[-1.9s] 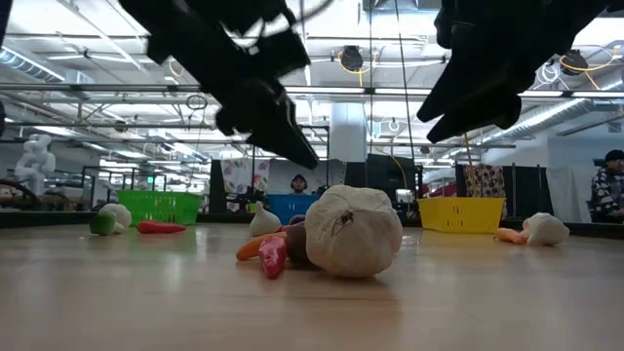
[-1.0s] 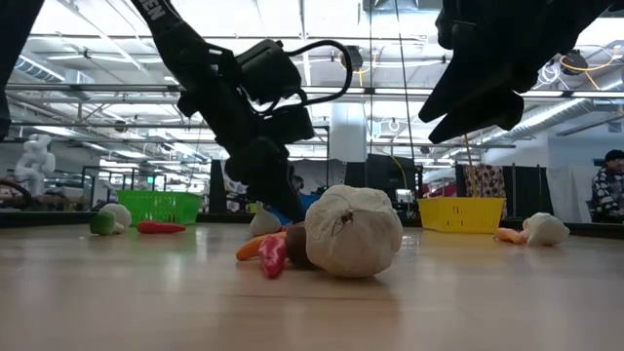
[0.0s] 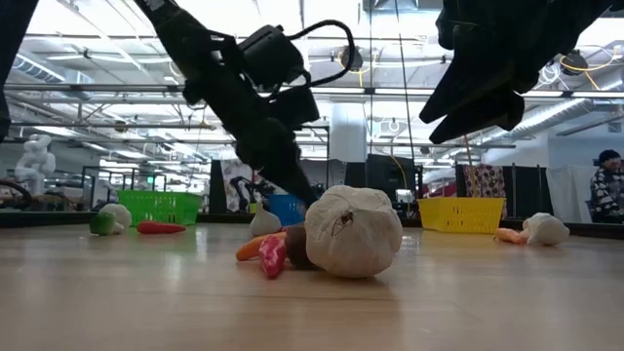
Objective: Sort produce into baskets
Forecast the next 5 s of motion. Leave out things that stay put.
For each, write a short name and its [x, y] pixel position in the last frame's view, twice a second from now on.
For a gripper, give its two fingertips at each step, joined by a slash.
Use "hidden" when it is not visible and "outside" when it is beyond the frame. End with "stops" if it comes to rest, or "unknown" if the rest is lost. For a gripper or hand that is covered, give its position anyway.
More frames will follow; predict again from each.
dark purple mushroom: [311, 204] [270, 134] [208, 134] [189, 159] [176, 178] hidden hidden hidden hidden hidden hidden
robot's left gripper: [315, 199]/[314, 199] [270, 128]/[269, 128] [212, 131]/[212, 132] [192, 157]/[193, 158] [179, 173]/[180, 174] [174, 176]/[178, 177] [203, 168]/[204, 163] [267, 102]/[262, 91] [257, 83]/[249, 70] [262, 87]/[256, 77] [255, 106]/[250, 95]
robot's right gripper: [423, 124]/[432, 143] [434, 119]/[442, 140] [424, 112]/[437, 136] [440, 99]/[450, 127] [439, 100]/[448, 127] [434, 103]/[444, 129] [428, 107]/[440, 131] [431, 124]/[441, 147] [498, 182]/[521, 188] [512, 204]/[539, 204] [522, 230]/[547, 230]

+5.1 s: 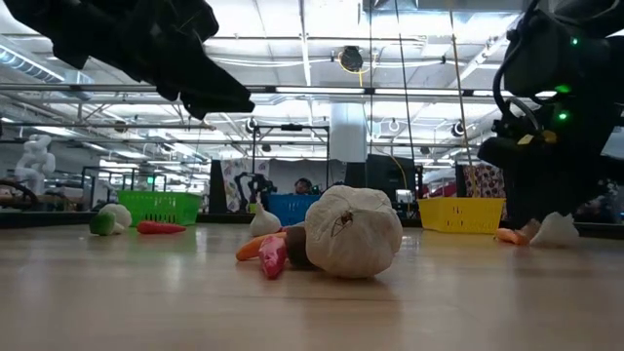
red-capped mushroom: [528, 231] [519, 229] [464, 177] [439, 171] [435, 197] [431, 222] [431, 233] [435, 235] [461, 222] [472, 227] [469, 227]
robot's left gripper: [254, 107]/[249, 97] [252, 110]/[248, 98] [264, 107]/[259, 94] [324, 83]/[318, 75] [325, 130]/[323, 131] [391, 183]/[394, 186] [421, 198]/[435, 209] [435, 222]/[448, 231] [434, 231]/[442, 238] [383, 198]/[387, 204] [270, 101]/[262, 97]
robot's right gripper: [519, 228]/[541, 228] [526, 226]/[527, 226] [490, 183]/[490, 183] [398, 101]/[398, 101] [397, 144]/[397, 144] [405, 150]/[405, 150] [429, 113]/[429, 113] [432, 113]/[432, 113] [433, 114]/[433, 114] [458, 162]/[458, 162] [452, 166]/[452, 167]

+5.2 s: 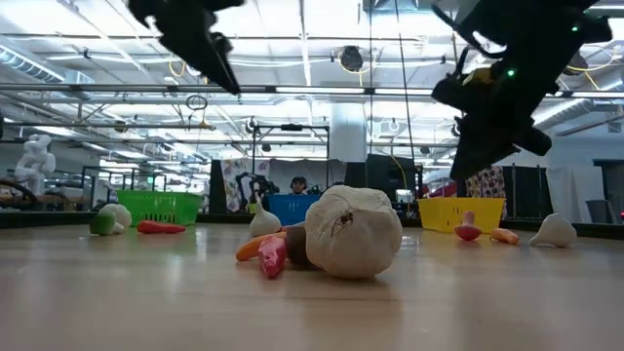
red-capped mushroom: [468, 227] [467, 227] [464, 227] [451, 217] [398, 166] [346, 115] [338, 79] [331, 47] [330, 38] stops
robot's left gripper: [237, 93]/[228, 86] [245, 76]/[237, 62] [249, 76]/[240, 61] [249, 76]/[240, 61] [255, 67]/[247, 50] [282, 62]/[276, 41] [311, 18]/[308, 12] [326, 24]/[332, 23] [325, 29]/[332, 29] [327, 27]/[334, 24] [327, 32]/[335, 29]
robot's right gripper: [453, 181]/[456, 183] [451, 209]/[472, 212] [449, 225]/[469, 227] [451, 224]/[466, 226] [452, 220]/[453, 220] [342, 105]/[343, 108] [331, 48]/[332, 51] [331, 38]/[331, 41] [328, 24]/[329, 27] [327, 29]/[327, 32] [327, 29]/[327, 32]

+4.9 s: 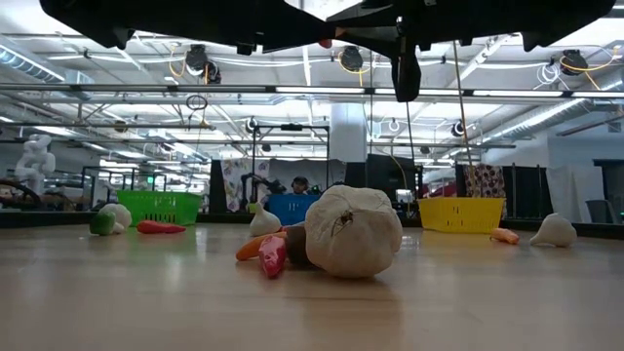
red-capped mushroom: [329, 36] [328, 36] [328, 38] [253, 85] [185, 141] hidden hidden hidden hidden hidden hidden
robot's left gripper: [327, 32]/[335, 29] [328, 33]/[333, 30] [328, 36]/[331, 35] [260, 70]/[262, 72] [177, 151]/[182, 153] [169, 164]/[178, 167] [176, 165]/[185, 167] [220, 80]/[206, 57] [220, 49]/[179, 18] [324, 157]/[307, 155] [332, 193]/[322, 196]
robot's right gripper: [327, 29]/[327, 32] [327, 29]/[327, 32] [326, 18]/[328, 35] [323, 19]/[329, 55] [321, 27]/[329, 62] [319, 27]/[324, 62] [319, 22]/[322, 59] [319, 22]/[322, 59] stops

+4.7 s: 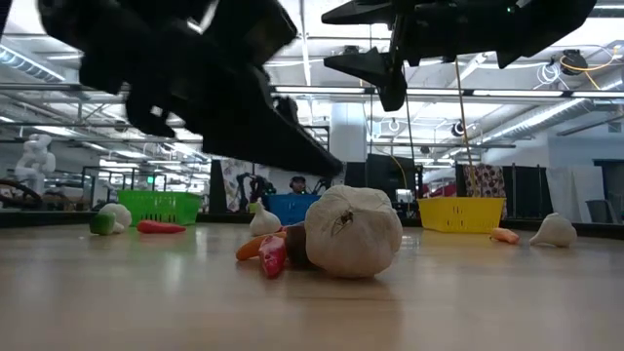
tan-stemmed mushroom: hidden hidden hidden hidden hidden hidden hidden hidden [236, 148] [193, 159] [159, 167]
curved orange chili pepper: [260, 246] [260, 246] [261, 247] [261, 247] [262, 247] [247, 242] stops
robot's left gripper: [341, 171]/[333, 172] [332, 201]/[321, 204] [340, 219]/[331, 225] [343, 216]/[334, 222] [358, 216]/[349, 220] [359, 243]/[349, 252] [362, 239]/[353, 247] [350, 207]/[349, 208] [204, 141]/[202, 143] [165, 154]/[166, 157] [158, 167]/[160, 174]
robot's right gripper: [320, 23]/[322, 62] [321, 25]/[322, 64] [321, 27]/[323, 65] [321, 28]/[323, 66] [321, 28]/[323, 66] [321, 32]/[323, 69] stops

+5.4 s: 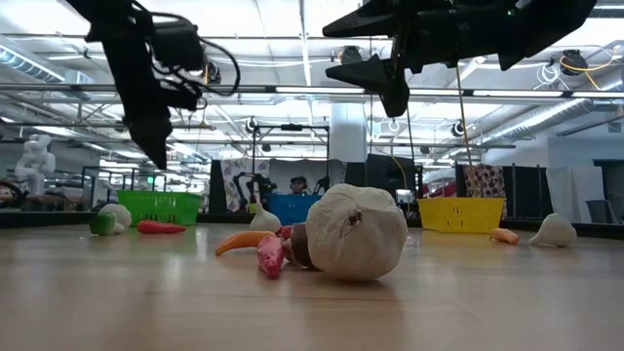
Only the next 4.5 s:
green-capped mushroom: [105, 224] [105, 224] [105, 224] [105, 224] [105, 224] [104, 224] [120, 209] [147, 181] [162, 167] hidden
robot's left gripper: [162, 162]/[164, 168] [157, 161]/[152, 155] [131, 166]/[113, 163] [125, 210]/[106, 215] [118, 226]/[97, 235] [115, 228]/[101, 233] [124, 219]/[118, 222] [183, 157]/[181, 160] [168, 166]/[167, 169] [167, 165]/[167, 171]

